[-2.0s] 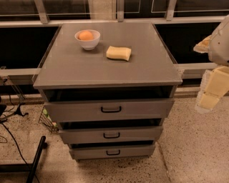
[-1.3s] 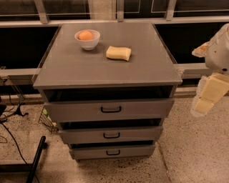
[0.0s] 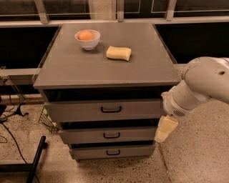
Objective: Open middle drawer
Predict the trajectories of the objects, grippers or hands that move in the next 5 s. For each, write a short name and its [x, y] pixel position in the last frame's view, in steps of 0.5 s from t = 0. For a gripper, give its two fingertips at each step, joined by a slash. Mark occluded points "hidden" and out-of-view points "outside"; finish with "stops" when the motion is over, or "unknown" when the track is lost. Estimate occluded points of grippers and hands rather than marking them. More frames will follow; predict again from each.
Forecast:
robot gripper: [162, 95]/[158, 141] [160, 100]/[156, 145] [157, 110]/[153, 153] [154, 119]/[149, 161] [154, 120]/[148, 162] [152, 122]/[145, 162] [149, 123]/[143, 162] [145, 123]/[139, 160] [143, 122]/[137, 158] [141, 121]/[136, 155] [139, 119]/[134, 151]

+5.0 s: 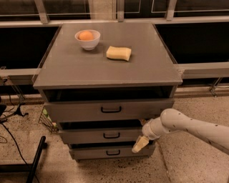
robot gripper: [139, 119]/[134, 151] [137, 118]/[132, 151] [135, 119]/[132, 152] [134, 120]/[133, 154] [133, 121]/[133, 155] [132, 121]/[133, 155] stops

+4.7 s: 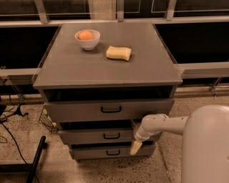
robot gripper: [131, 120]/[132, 154] [131, 121]/[133, 155] [131, 123]/[133, 157] [133, 127]/[138, 161] [135, 130]/[141, 164] [135, 131]/[143, 165] [135, 129]/[142, 164] [136, 126]/[142, 164] [137, 124]/[143, 160] stops

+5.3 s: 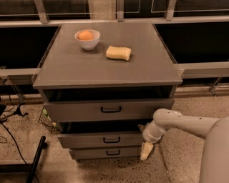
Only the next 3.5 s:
gray drawer with black handle: [111, 135] [111, 136] [111, 136] [111, 137] [111, 138] [111, 140] [112, 142] [112, 143]
robot gripper: [138, 125]/[142, 159] [139, 126]/[143, 160] [139, 127]/[143, 161] [143, 130]/[147, 165] [146, 134]/[150, 170] [149, 138]/[154, 174] [152, 143]/[157, 177] [153, 144]/[159, 177]

